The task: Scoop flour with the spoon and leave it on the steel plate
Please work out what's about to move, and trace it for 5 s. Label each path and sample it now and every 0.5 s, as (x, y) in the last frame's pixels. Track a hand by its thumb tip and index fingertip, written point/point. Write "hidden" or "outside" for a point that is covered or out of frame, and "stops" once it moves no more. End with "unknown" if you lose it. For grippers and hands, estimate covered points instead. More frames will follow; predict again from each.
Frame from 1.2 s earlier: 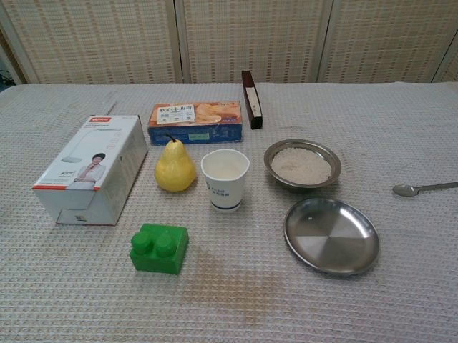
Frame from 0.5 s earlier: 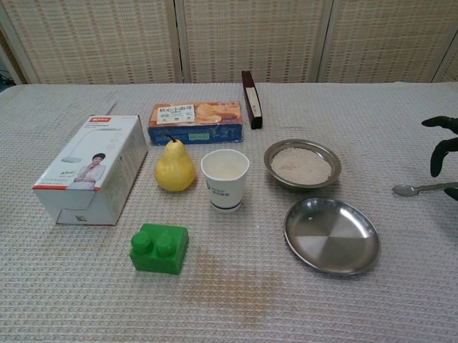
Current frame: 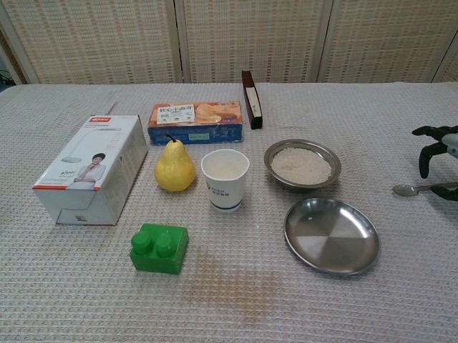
small metal spoon: (424, 189) (424, 189) (424, 189) (421, 191) (420, 177) (381, 136) (333, 132) (319, 146) (311, 155) (318, 163) (318, 163)
five-fingered robot hand: (432, 188)/(424, 176) (426, 192)/(421, 183) (424, 194)/(419, 185) (419, 197)/(417, 188) (420, 182)/(418, 173) (383, 141)/(380, 133) (339, 134)/(334, 127) (324, 151)/(319, 144) (317, 163)/(311, 154) (320, 171)/(315, 163) (321, 168)/(317, 160)

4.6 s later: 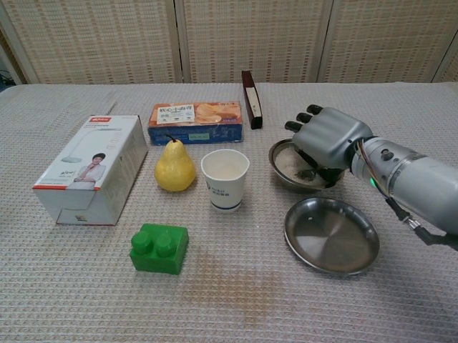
small metal spoon: (320, 164) (317, 163) (315, 158) (294, 143) (259, 139) (237, 137) (227, 128) (227, 122) (245, 123) (307, 159) (349, 224)
five-fingered robot hand: (321, 173)/(316, 165) (321, 167)/(317, 159) (318, 162)/(315, 155) (296, 148)/(294, 140) (262, 144)/(259, 136) (242, 142)/(237, 135) (231, 135)/(225, 130) (230, 130)/(224, 126) (248, 131)/(241, 126) (311, 165)/(306, 155) (351, 230)/(345, 220)

